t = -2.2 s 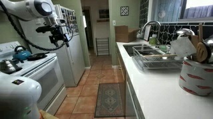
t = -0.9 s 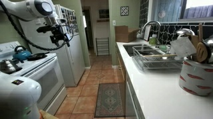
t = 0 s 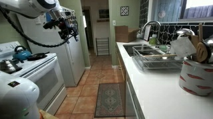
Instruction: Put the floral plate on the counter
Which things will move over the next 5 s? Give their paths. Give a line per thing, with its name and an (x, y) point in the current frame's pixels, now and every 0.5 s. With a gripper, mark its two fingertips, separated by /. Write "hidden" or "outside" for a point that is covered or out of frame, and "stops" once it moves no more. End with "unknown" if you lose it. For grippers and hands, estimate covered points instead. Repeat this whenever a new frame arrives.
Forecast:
gripper: (78, 41)/(70, 43) (87, 33)/(80, 37) (102, 27)/(95, 28) (113, 30)/(108, 27) (112, 31)/(107, 27) (128, 32)/(125, 26) (151, 39)/(149, 30) (159, 46)/(158, 36) (161, 54)/(160, 45) (161, 59)/(161, 50) (163, 59)/(162, 54)

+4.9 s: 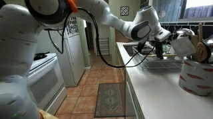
gripper: (162, 59)/(162, 54) (164, 56)/(164, 54) (163, 52)/(163, 50) (161, 47)/(161, 46) (160, 42)/(160, 41) (159, 46)/(159, 44) (161, 52)/(160, 46) (163, 57)/(162, 49) (164, 58)/(163, 49) (166, 55)/(166, 51) (168, 52)/(167, 50)

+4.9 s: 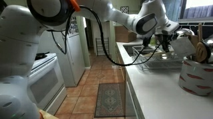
floral plate with yellow rim: (161, 54) (160, 52) (159, 50) (159, 48) (157, 46) (155, 44) (151, 38) (145, 30) (139, 25) (139, 25) (142, 38)
gripper: (168, 52)/(167, 50) (162, 48)/(162, 44) (156, 48)/(155, 43) (158, 47)/(158, 46) (156, 44)/(156, 44) (153, 40)/(153, 39) (148, 34)/(148, 34) (142, 26)/(142, 25) (133, 20)/(133, 19) (131, 22)/(132, 21) (135, 36)/(135, 34)

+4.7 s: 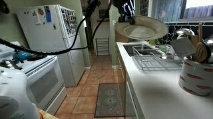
floral plate with yellow rim: (141, 28) (142, 43) (143, 56) (145, 60) (145, 61) (154, 69) (157, 72) (158, 74) (160, 76) stops
gripper: (133, 25)/(134, 24) (135, 40)/(135, 39) (135, 53)/(136, 52) (139, 57)/(140, 56) (139, 57)/(139, 56) (142, 64)/(143, 63) (142, 69)/(143, 67) (142, 71)/(143, 70) (147, 78)/(147, 77) (149, 75)/(149, 74) (150, 77)/(150, 75)

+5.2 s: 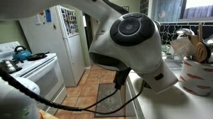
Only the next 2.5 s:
floral plate with yellow rim: (160, 76) (159, 81) (158, 85) stops
gripper: (151, 78)/(151, 77) (154, 80)/(154, 77) (155, 87)/(157, 74) (153, 90)/(155, 72) (151, 84)/(148, 69) (136, 72)/(131, 63)

